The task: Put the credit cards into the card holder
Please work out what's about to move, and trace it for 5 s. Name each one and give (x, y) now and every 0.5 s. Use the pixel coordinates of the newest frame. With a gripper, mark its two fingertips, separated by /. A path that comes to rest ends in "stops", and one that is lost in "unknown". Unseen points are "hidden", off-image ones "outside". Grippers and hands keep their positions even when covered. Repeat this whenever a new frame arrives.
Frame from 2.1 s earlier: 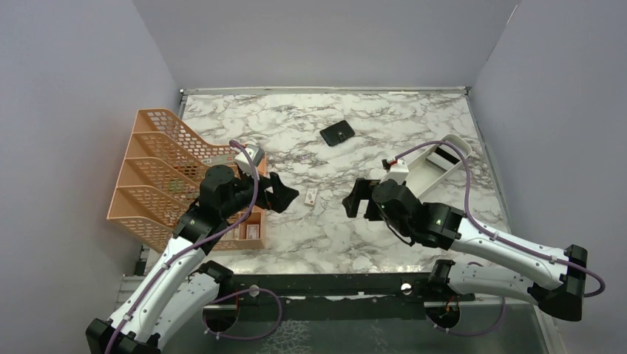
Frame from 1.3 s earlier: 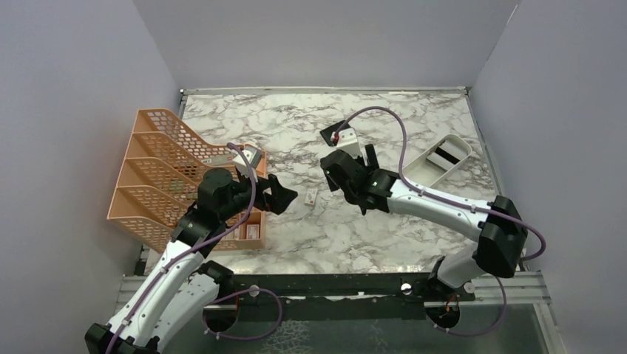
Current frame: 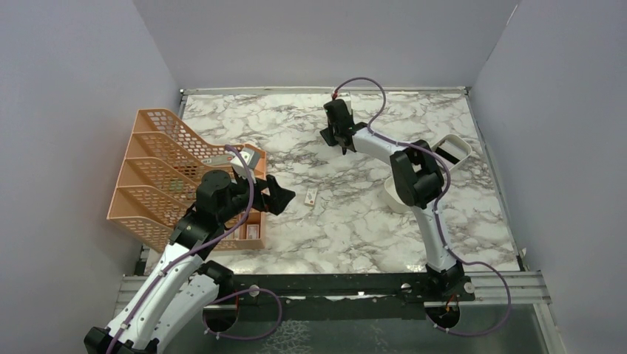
black card holder: (337, 133) (338, 135) (333, 151) (328, 168) (324, 181) (322, 183) (321, 185) (312, 179) (311, 177) (315, 187) (323, 211)
robot's left gripper: (271, 182)/(294, 192) (270, 182)/(293, 191) (271, 184)/(293, 190) (296, 180)/(310, 181) (306, 181)/(315, 181) (317, 184)/(317, 184) (314, 185)/(314, 185) (304, 178)/(304, 178) (306, 178)/(306, 178) (309, 181)/(309, 181) (304, 186)/(311, 186)
robot's right gripper: (334, 133)/(343, 133) (340, 135)/(340, 135) (344, 154)/(344, 154) (334, 171)/(334, 171) (330, 174)/(330, 174) (328, 181)/(328, 181) (335, 196)/(335, 196) (331, 188)/(337, 181) (325, 180)/(336, 181) (329, 183)/(333, 184) (332, 196)/(332, 196)

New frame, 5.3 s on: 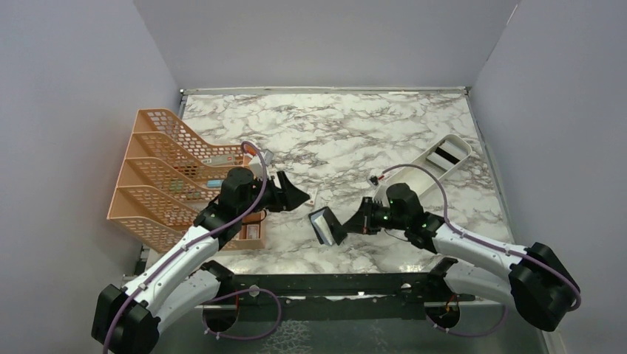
black card holder: (327, 226) (326, 233) (324, 240) (329, 240) stops
robot's left gripper: (295, 195)/(308, 195) (293, 202)/(305, 203) (299, 202)/(308, 203) (307, 213)/(315, 215) (324, 218)/(329, 219) (345, 224)/(350, 225) (321, 199)/(331, 201) (267, 185)/(294, 187) (250, 188)/(278, 187) (253, 188)/(280, 188) (284, 202)/(294, 203)
robot's right gripper: (342, 227)/(342, 227) (339, 230)/(339, 230) (343, 234)/(343, 234) (362, 233)/(362, 233) (364, 237)/(369, 237) (360, 226)/(366, 226) (347, 237)/(357, 238) (318, 246)/(336, 242) (314, 247)/(334, 241) (321, 245)/(334, 242) (324, 244)/(332, 243)

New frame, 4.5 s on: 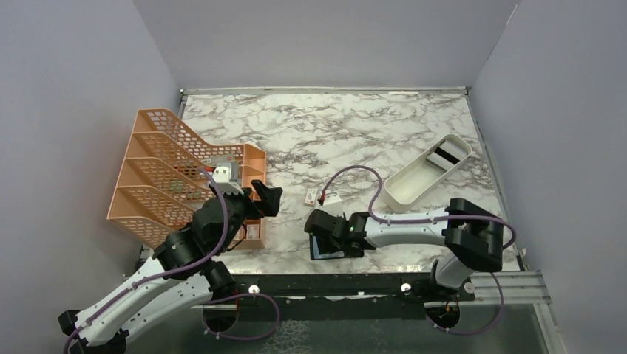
robot's left gripper: (252, 188)/(280, 188) (283, 201)/(294, 203) (314, 221)/(316, 222) (323, 229)/(324, 229) (331, 229)/(332, 229) (342, 224)/(344, 224) (344, 221)/(347, 222) (334, 215)/(339, 216) (330, 248)/(335, 250) (330, 258)/(336, 259) (325, 249)/(331, 250)
robot's right gripper: (321, 245)/(334, 242) (324, 244)/(332, 243) (326, 243)/(332, 244) (330, 241)/(336, 241) (343, 233)/(355, 233) (342, 234)/(347, 233) (341, 241)/(346, 241) (348, 242)/(352, 242) stops

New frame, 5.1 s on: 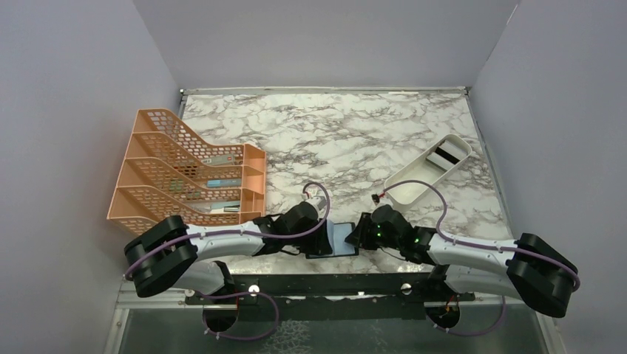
robot's left gripper: (323, 248)/(331, 250) (314, 213)/(329, 218) (292, 191)/(319, 205) (281, 192)/(308, 208) (271, 187)/(299, 201) (259, 184)/(289, 196) (256, 184)/(286, 194) stops
robot's right gripper: (347, 238)/(351, 239) (345, 210)/(352, 209) (377, 168)/(387, 165) (412, 149)/(425, 146) (421, 163)/(434, 156) (428, 168)/(440, 160) (438, 162)/(446, 156) (440, 157)/(445, 154) (441, 155)/(444, 153) (433, 161)/(444, 154) (436, 159)/(446, 152)

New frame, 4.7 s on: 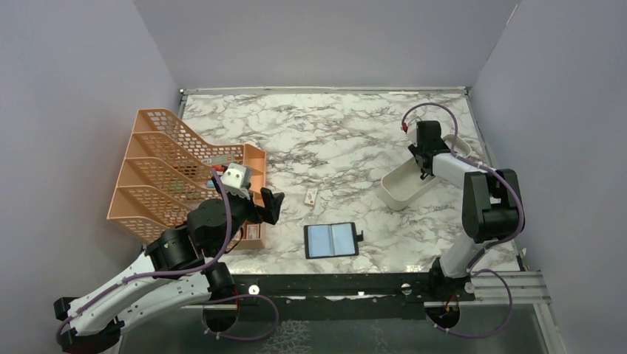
dark credit card: hidden hidden hidden hidden hidden hidden (399, 142) (354, 191) (343, 227) (341, 235) (341, 237)
robot's left gripper: (252, 184)/(283, 193) (251, 183)/(282, 193) (251, 183)/(281, 193) (250, 183)/(281, 192) (251, 184)/(282, 193) (256, 185)/(287, 194) (275, 196)/(301, 204) (303, 218)/(310, 220) (308, 239)/(308, 239) (310, 240)/(310, 240) (307, 244)/(307, 244)
robot's right gripper: (434, 161)/(446, 153) (439, 158)/(446, 153) (442, 156)/(444, 154) (443, 154)/(445, 153) (440, 153)/(440, 153) (440, 150)/(440, 150) (407, 139)/(407, 139) (355, 196)/(355, 196) (348, 227)/(348, 227) (345, 231)/(345, 231) (343, 233)/(343, 233)

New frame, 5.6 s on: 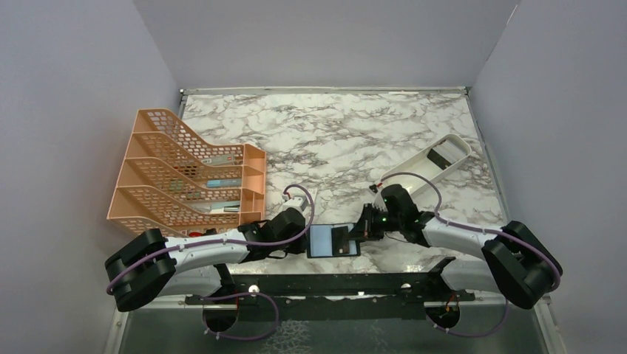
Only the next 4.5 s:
dark credit card: (340, 240) (339, 240) (336, 240) (332, 240) (328, 240) (326, 240) (325, 240) (325, 240) (328, 239) (332, 238)
robot's left gripper: (308, 244)/(308, 244) (308, 244)/(308, 244) (308, 244)/(308, 244) (309, 244)/(309, 244) (310, 244)/(310, 244) (311, 243)/(311, 243) (308, 237)/(317, 239) (312, 236)/(315, 236) (319, 237)/(323, 237) (324, 235)/(327, 235)
robot's right gripper: (347, 237)/(347, 237) (347, 238)/(347, 238) (344, 237)/(344, 237) (339, 237)/(339, 237) (332, 237)/(335, 238) (330, 236)/(334, 237) (337, 232)/(344, 233) (341, 231)/(345, 231) (342, 235)/(344, 235) (341, 236)/(342, 236)

